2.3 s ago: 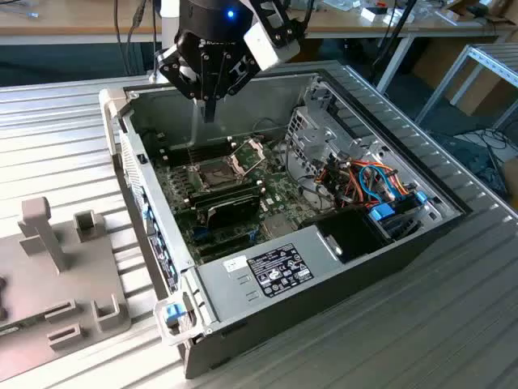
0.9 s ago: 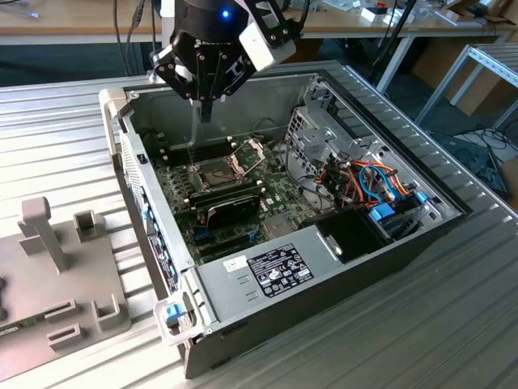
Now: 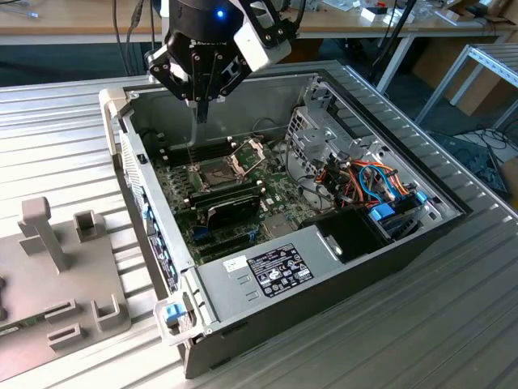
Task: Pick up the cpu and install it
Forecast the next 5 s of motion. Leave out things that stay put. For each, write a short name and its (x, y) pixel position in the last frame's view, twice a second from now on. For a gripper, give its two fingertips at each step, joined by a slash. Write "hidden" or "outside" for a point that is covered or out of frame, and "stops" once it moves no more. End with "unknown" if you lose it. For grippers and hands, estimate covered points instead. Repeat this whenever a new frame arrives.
gripper: (199, 119)/(198, 119) (198, 119)/(198, 119) (196, 119)/(196, 119) (194, 120)/(194, 120) (193, 120)/(192, 120) (192, 120)/(191, 120) (190, 120)/(190, 120) (189, 120)/(188, 120) (187, 121)/(187, 121) stops

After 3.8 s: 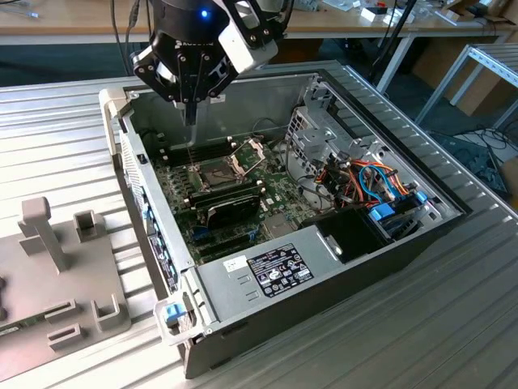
gripper: (188, 120)/(187, 121) (186, 121)/(186, 121) (185, 121)/(184, 121) (183, 121)/(183, 121) (182, 121)/(182, 121) (181, 122)/(180, 122) (179, 122)/(179, 122) (177, 122)/(177, 122) (175, 122)/(175, 122) (173, 123)/(172, 123) (171, 123)/(170, 123)

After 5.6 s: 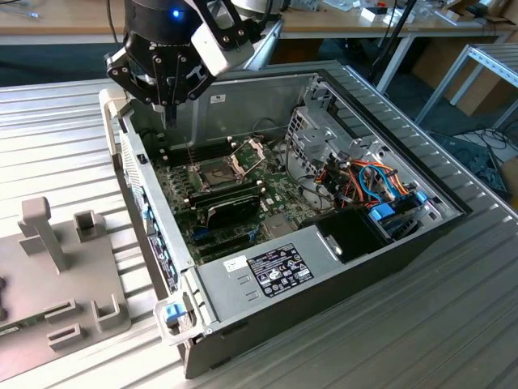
gripper: (168, 123)/(167, 124) (166, 124)/(165, 124) (164, 124)/(163, 124) (161, 125)/(160, 125) (157, 125)/(157, 125) (155, 126)/(154, 126) (153, 126)/(153, 126) (152, 126)/(151, 126) (149, 126)/(149, 126) (147, 127)/(147, 127) (145, 127)/(144, 127)

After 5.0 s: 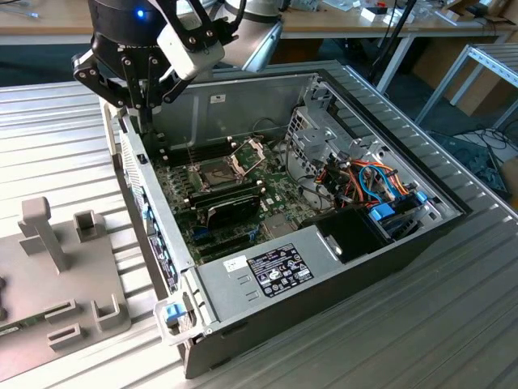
gripper: (145, 127)/(144, 127) (143, 127)/(142, 127) (140, 128)/(139, 128) (137, 128)/(137, 128) (135, 128)/(135, 129) (132, 129)/(132, 129) (129, 129)/(129, 129) (126, 130)/(126, 130) (123, 130)/(122, 130) (119, 131)/(119, 131) (117, 131)/(116, 131)

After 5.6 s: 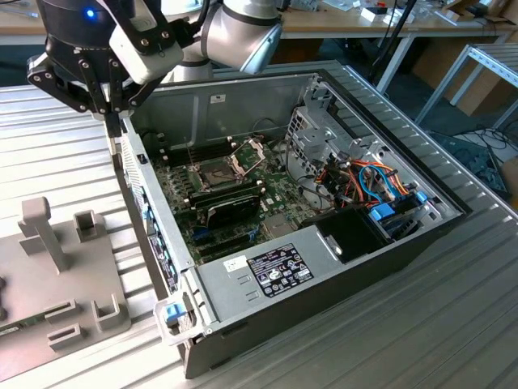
gripper: (113, 132)/(112, 132) (110, 132)/(110, 132) (106, 133)/(105, 133) (102, 134)/(101, 134) (97, 134)/(96, 134) (86, 136)/(86, 136) (82, 136)/(81, 137) (81, 137)/(81, 137) (79, 137)/(78, 137) stops

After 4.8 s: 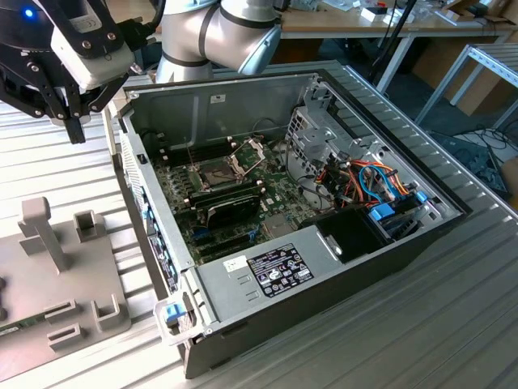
gripper: (77, 137)/(76, 137) (76, 137)/(75, 137) (71, 138)/(70, 138) (67, 139)/(66, 139) (66, 139)/(65, 139) (66, 139)/(65, 139) (66, 139)/(65, 139) (57, 140)/(57, 140) (55, 141)/(55, 141) stops

